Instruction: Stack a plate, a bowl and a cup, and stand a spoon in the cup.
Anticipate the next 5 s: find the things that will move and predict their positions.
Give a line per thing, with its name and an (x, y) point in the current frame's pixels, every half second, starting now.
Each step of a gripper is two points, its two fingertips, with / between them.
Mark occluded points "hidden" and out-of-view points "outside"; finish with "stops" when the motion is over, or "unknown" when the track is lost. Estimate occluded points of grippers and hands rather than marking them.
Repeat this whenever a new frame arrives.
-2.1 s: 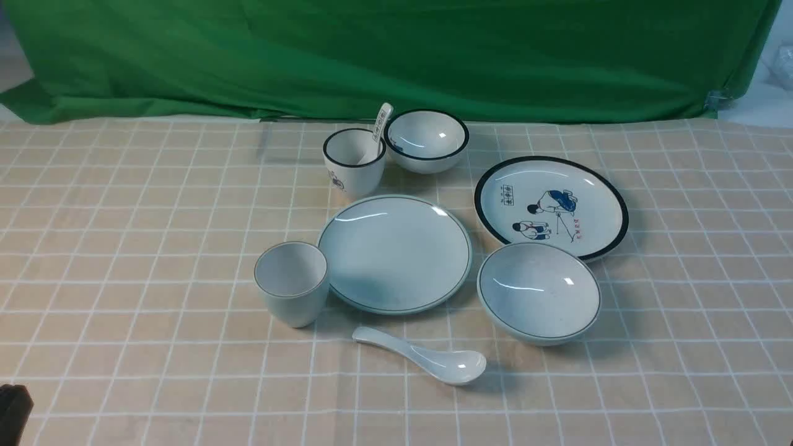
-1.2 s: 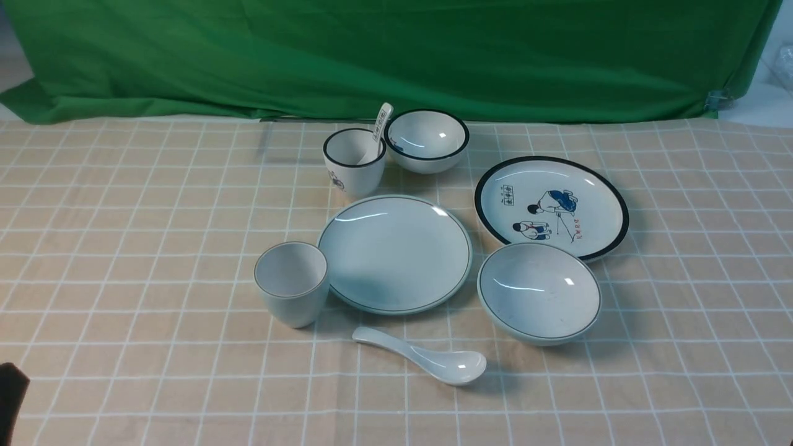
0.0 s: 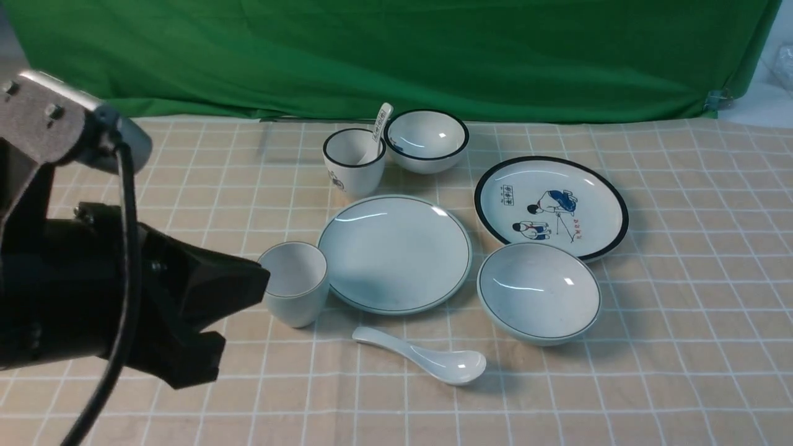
white bowl with thin rim: (539, 292) (539, 292) (539, 292) (545, 287) (498, 251) (409, 217) (401, 234) (398, 242) stops
plain white cup: (291, 284) (291, 284) (291, 284) (291, 284) (291, 284) (291, 284) (291, 284) (291, 284) (291, 284) (291, 284) (316, 273)
robot's left gripper: (258, 278)/(258, 278) (256, 248)/(256, 248) (163, 247)/(163, 248) (149, 271)/(149, 271) (152, 285)/(152, 285) (149, 284)/(149, 284) (148, 283)/(149, 284) (152, 342)/(152, 342) (268, 353)/(268, 353) (302, 271)/(321, 297) (301, 296)/(303, 299)
robot's right gripper: outside (785, 335)/outside (586, 331)/(611, 303) (521, 351)/(537, 321) (492, 283)/(496, 276) (381, 272)/(385, 265) (378, 286)/(390, 264) (376, 285)/(393, 259) (505, 204)/(530, 179) (639, 380)/(661, 355) (681, 425)/(704, 399)

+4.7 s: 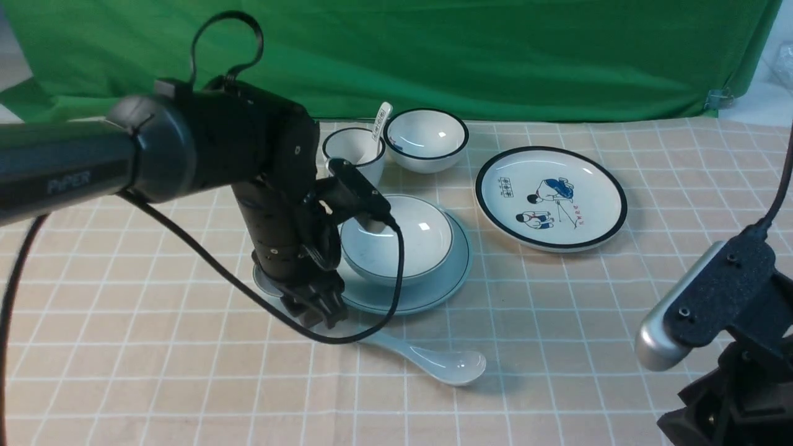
plain white cup: (291, 284) (332, 265) (373, 247) (398, 235) stops
plain white spoon: (424, 357) (424, 357) (424, 357) (424, 357) (424, 357) (424, 357) (424, 357) (428, 357) (438, 303) (431, 211) (402, 194)
robot's left gripper: (304, 294)/(321, 318) (339, 201)/(342, 204) (398, 255)/(400, 258) (410, 255)/(417, 267) (391, 171)/(419, 198) (187, 237)/(187, 237) (189, 312)/(189, 312) (188, 301)/(188, 302) stops
robot's right gripper: (669, 426)/(691, 400) (686, 421)/(710, 395) (687, 421)/(711, 395) (688, 424)/(711, 398) (628, 337)/(659, 300) (430, 343)/(447, 306) (389, 365)/(405, 329) (381, 369)/(395, 336) (392, 321)/(400, 307) (399, 111)/(415, 106) (377, 140)/(391, 135)

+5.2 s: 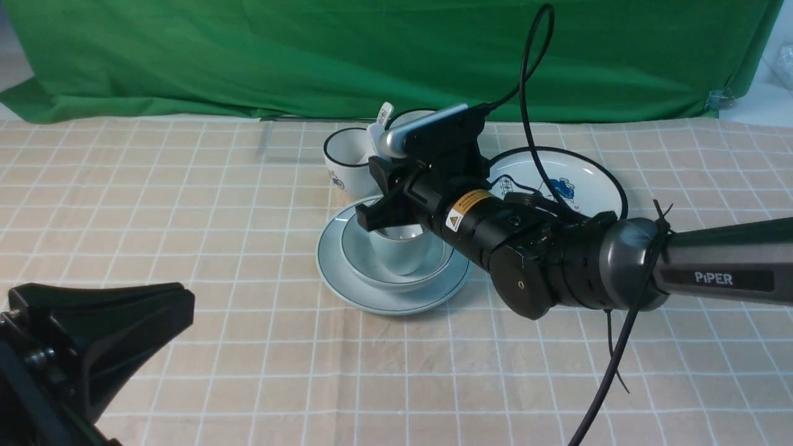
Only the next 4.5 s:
robot's left gripper: (188, 301)/(188, 301) (179, 290)/(179, 290) (156, 327)/(156, 328) (169, 360)/(170, 360) (170, 360)/(170, 360) (169, 360)/(170, 360) (146, 342)/(146, 342) (10, 387)/(10, 387) (18, 394)/(18, 394) (18, 394)/(18, 394)
robot's right gripper: (376, 163)/(392, 157) (378, 151)/(410, 138) (579, 292)/(593, 283) (647, 282)/(660, 274) outside outside outside outside stops

